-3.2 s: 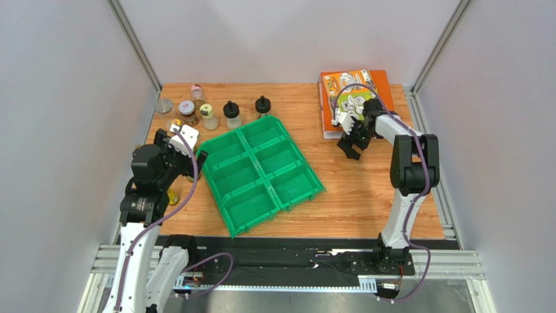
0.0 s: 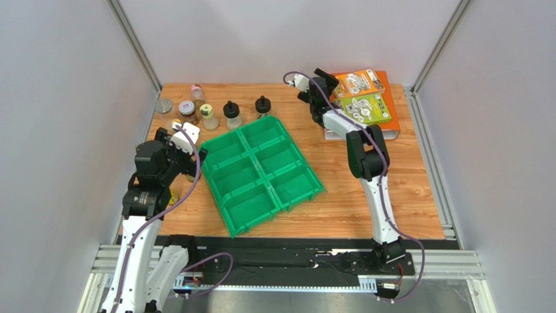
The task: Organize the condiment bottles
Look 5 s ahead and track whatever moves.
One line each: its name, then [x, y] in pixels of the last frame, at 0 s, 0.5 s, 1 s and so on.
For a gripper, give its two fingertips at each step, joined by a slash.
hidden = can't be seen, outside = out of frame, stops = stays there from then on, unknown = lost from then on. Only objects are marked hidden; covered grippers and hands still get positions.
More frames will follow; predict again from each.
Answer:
orange binder: [361, 105] [368, 105] [375, 105] [383, 105] [390, 106] [396, 106] stops
orange book: [358, 84] [365, 84] [372, 84] [379, 84] [386, 84] [392, 84] stops
green book: [364, 110] [372, 110] [379, 110] [387, 111] [395, 111] [400, 111] stops
robot's left gripper: [173, 142]/[199, 154] [173, 142]/[199, 154] [173, 142]/[199, 155] [173, 142]/[199, 155] [173, 142]/[199, 155] [173, 142]/[199, 155] [174, 142]/[200, 155] [189, 149]/[209, 166] [201, 150]/[218, 168] [208, 146]/[224, 163] [205, 137]/[223, 155]
robot's right gripper: [322, 93]/[335, 77] [323, 97]/[337, 81] [327, 98]/[342, 81] [342, 97]/[358, 81] [357, 97]/[374, 82] [361, 97]/[378, 83] [326, 99]/[343, 80] [317, 149]/[321, 124] [300, 179]/[295, 156] [294, 181]/[290, 162] [297, 175]/[296, 169]

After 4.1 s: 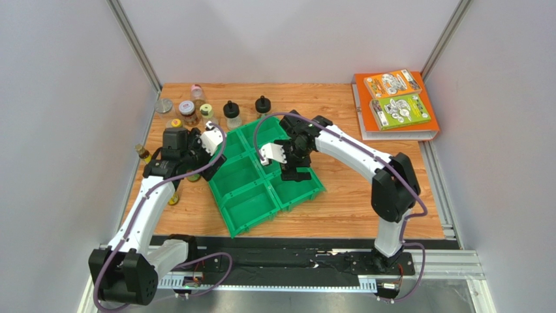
green compartment tray: [260, 174] [260, 174] [262, 169] [271, 164] [286, 163] [298, 164] [305, 170] [304, 174] [298, 179] [299, 176] [299, 174]
black-lidded jar of white seasoning: [232, 114] [232, 114] [232, 110] [232, 103] stops
robot's left gripper: [202, 150]/[219, 167] [208, 144]/[224, 162] [204, 138]/[223, 156] [204, 139]/[222, 157] [203, 140]/[222, 159] [203, 140]/[222, 159] [202, 141]/[221, 159] stops
robot's right gripper: [299, 180]/[294, 157] [293, 180]/[290, 162] [297, 175]/[296, 171] [308, 181]/[307, 176] [325, 180]/[325, 176] [337, 182]/[337, 177] [342, 186]/[342, 181] [342, 190]/[342, 185] [338, 194]/[337, 189] [337, 194]/[337, 186] [334, 176]/[334, 152]

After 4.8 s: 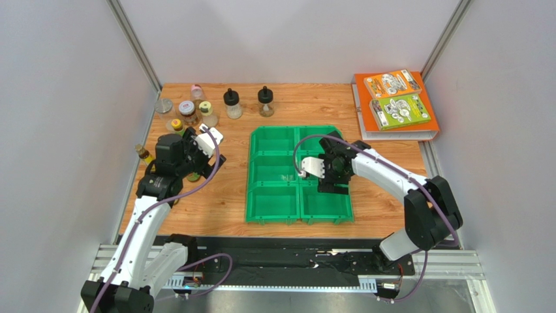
yellow-capped brown sauce bottle: [188, 166] [188, 166] [188, 166] [188, 166] [188, 166] [191, 166] [198, 166] [224, 140] [260, 118] [289, 118] [302, 122]
robot's left gripper: [201, 144]/[220, 162] [190, 140]/[212, 155] [171, 137]/[191, 144] [175, 145]/[192, 151] [176, 149]/[190, 154] [178, 149]/[187, 152] [187, 148]/[195, 152] [213, 118]/[220, 124] [259, 91]/[265, 98] [290, 93]/[295, 100] [308, 100]/[312, 107]
robot's right gripper: [339, 192]/[339, 171] [331, 168]/[335, 142] [329, 168]/[336, 142] [331, 169]/[340, 143] [331, 173]/[341, 147] [331, 174]/[341, 148] [330, 172]/[340, 146] [333, 167]/[344, 143] [348, 153]/[365, 133] [361, 147]/[382, 132] [363, 150]/[384, 136]

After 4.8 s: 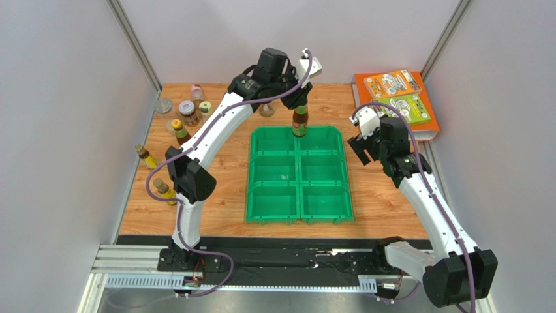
yellow-capped brown sauce bottle: [300, 119] [307, 129] stops
robot's left gripper: [303, 94]/[308, 102] [312, 108]/[316, 115] [309, 112]/[313, 119] [307, 106]/[316, 123] [289, 76]/[304, 98] [168, 100]/[195, 108] [169, 120]/[193, 126] [170, 121]/[191, 126] [170, 121]/[184, 124] [176, 123]/[181, 124] [183, 124]/[191, 126]

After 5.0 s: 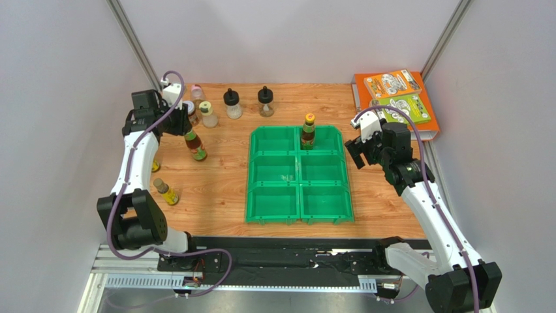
yellow-capped brown sauce bottle: [194, 143] [250, 141] [306, 139] [319, 137] [326, 130] [325, 132] stops
robot's left gripper: [185, 124]/[192, 126] [247, 103]/[253, 109] [310, 117]/[313, 125] [328, 115]/[331, 122] [335, 110]/[338, 118] [334, 117]/[337, 124] [332, 113]/[337, 128] [331, 99]/[340, 121] [243, 35]/[265, 54] [261, 90]/[275, 105] [262, 85]/[276, 100]
robot's right gripper: [354, 153]/[376, 139] [362, 149]/[386, 137] [383, 146]/[410, 138] [386, 146]/[414, 139] [385, 146]/[413, 139] [383, 146]/[411, 138] stops

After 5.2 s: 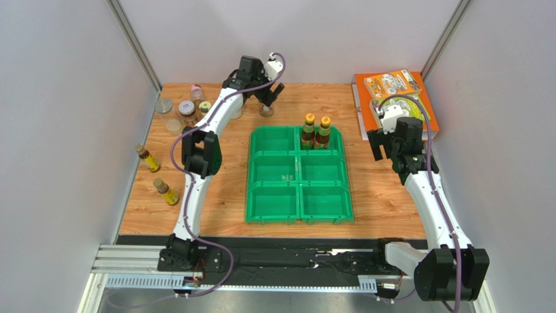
black-lidded jar of brown seasoning: [266, 101] [266, 101] [266, 101] [263, 96] [261, 94] [271, 137] [283, 136] stops
robot's left gripper: [262, 84]/[276, 99] [259, 88]/[273, 101] [263, 93]/[273, 101] [261, 92]/[271, 100] [255, 81]/[265, 91] [270, 125]/[277, 135] [281, 130]/[289, 139] [283, 130]/[291, 140] [281, 127]/[292, 141] [238, 78]/[257, 91] [225, 90]/[244, 99]

